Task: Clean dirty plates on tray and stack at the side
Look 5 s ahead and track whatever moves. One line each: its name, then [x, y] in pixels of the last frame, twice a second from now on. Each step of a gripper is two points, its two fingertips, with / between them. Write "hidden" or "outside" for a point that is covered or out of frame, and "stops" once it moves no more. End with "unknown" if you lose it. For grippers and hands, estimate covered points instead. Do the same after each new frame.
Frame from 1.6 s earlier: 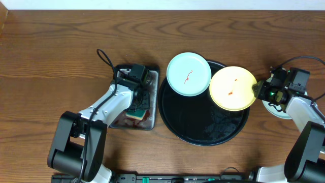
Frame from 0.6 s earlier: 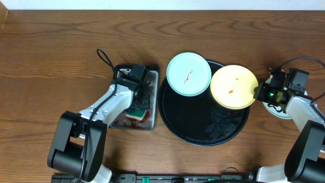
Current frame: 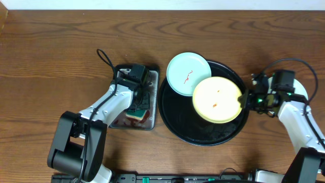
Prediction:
yellow plate: [217, 100] [215, 104] [213, 109] [212, 110] [212, 110] [211, 109] [211, 107] [212, 106] [211, 107] [208, 110] [205, 113]
green and yellow sponge: [138, 108] [138, 106] [139, 104] [139, 103] [140, 101] [141, 93] [143, 88] [144, 85] [144, 85] [142, 91] [140, 98]
robot's left gripper: [136, 101]/[150, 101] [143, 100]/[144, 100] [136, 94]/[151, 94] [141, 97]/[147, 97] [144, 97]/[145, 97] [145, 89]/[146, 89] [139, 81]/[139, 81] [142, 80]/[143, 81] [144, 78]/[145, 78] [145, 77]/[145, 77] [146, 86]/[147, 86]
robot's right gripper: [239, 100]/[239, 100] [232, 108]/[232, 108] [234, 107]/[234, 107] [234, 107]/[234, 107] [234, 107]/[234, 107] [234, 106]/[234, 106] [233, 100]/[233, 100] [234, 101]/[234, 101] [234, 101]/[234, 101] [234, 102]/[234, 102] [226, 109]/[226, 109]

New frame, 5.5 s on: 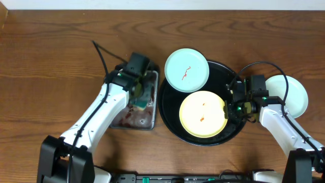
green and yellow sponge: [143, 96] [181, 98] [210, 117] [201, 103] [203, 108] [193, 108] [175, 102] [153, 101] [144, 102] [144, 104] [143, 106]
robot's left gripper: [145, 91]/[147, 91] [191, 91]/[192, 91] [215, 116]/[216, 117] [198, 103]/[199, 103] [209, 109]/[210, 109] [194, 109]/[195, 109] [168, 88]/[169, 88] [147, 89]/[148, 89] [138, 95]/[152, 94] [143, 105]/[152, 104] [143, 105]/[151, 104]
robot's right gripper: [225, 109]/[225, 109] [225, 110]/[225, 110] [225, 113]/[225, 113] [224, 116]/[224, 116] [224, 116]/[224, 116] [224, 116]/[224, 116] [223, 110]/[226, 110] [222, 113]/[225, 113] stops

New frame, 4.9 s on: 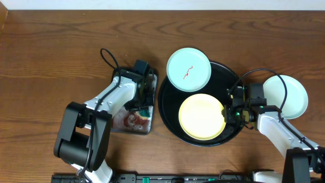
green and yellow sponge: [144, 106] [143, 106] [142, 105] [142, 104] [142, 102] [142, 102] [144, 100] stops
rectangular tub of soapy water: [132, 101] [131, 102] [131, 102] [131, 102] [131, 102] [131, 101] [133, 98] [136, 96] stops
robot's left gripper: [148, 105]/[149, 105] [138, 95]/[154, 93] [144, 94]/[146, 94] [137, 94]/[151, 93] [149, 73]/[150, 72] [154, 73]/[155, 72] [157, 72]/[158, 72] [163, 68]/[164, 67] [157, 67]/[162, 67] [143, 90]/[155, 88] [142, 90]/[156, 88]

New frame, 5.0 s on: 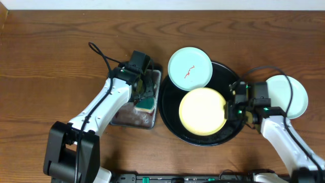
yellow plate: [203, 111] [216, 104] [219, 96] [214, 93] [212, 90] [210, 86] [228, 84] [268, 87] [269, 83] [246, 74] [237, 73]
robot's right gripper: [225, 107]/[225, 107] [242, 100]/[242, 100] [247, 90]/[247, 90] [223, 87]/[223, 87] [225, 80]/[225, 80] [225, 78]/[225, 78] [249, 86]/[249, 86] [287, 103]/[287, 103] [289, 94]/[289, 94] [263, 77]/[263, 77] [261, 65]/[261, 65]

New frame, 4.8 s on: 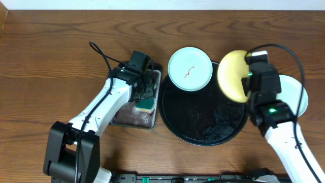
yellow plate: [238, 76] [236, 69] [239, 65] [265, 77] [282, 89] [286, 94] stops
mint plate with red smear: [190, 69] [190, 69] [190, 69] [190, 69] [190, 69] [190, 69] [190, 69] [190, 69] [190, 69] [192, 73] [195, 79]
robot's right gripper: [265, 70]/[265, 70] [249, 62]/[249, 62] [254, 68]/[254, 68] [284, 89]/[284, 89] [299, 110]/[299, 110] [290, 92]/[294, 101] [240, 71]/[252, 74] [211, 68]/[219, 66] [211, 63]/[220, 63] [210, 69]/[215, 69] [211, 71]/[211, 71]

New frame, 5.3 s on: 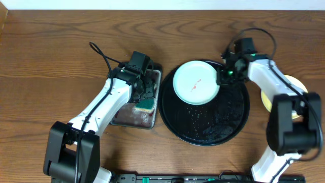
mint plate with red smear: [197, 83] [198, 94] [196, 99] stops
green and yellow sponge: [146, 100] [146, 100] [147, 99] [146, 99] [145, 99] [142, 98] [142, 104] [142, 104] [140, 99] [137, 90] [137, 87]
robot's left gripper: [142, 91]/[156, 89] [139, 92]/[153, 90] [141, 93]/[154, 93] [145, 91]/[157, 91] [149, 94]/[153, 94] [143, 91]/[150, 92] [139, 93]/[153, 93] [143, 97]/[150, 97] [145, 96]/[147, 96] [140, 85]/[141, 84] [139, 81]/[140, 82]
robot's right gripper: [218, 82]/[218, 82] [218, 96]/[218, 96] stops

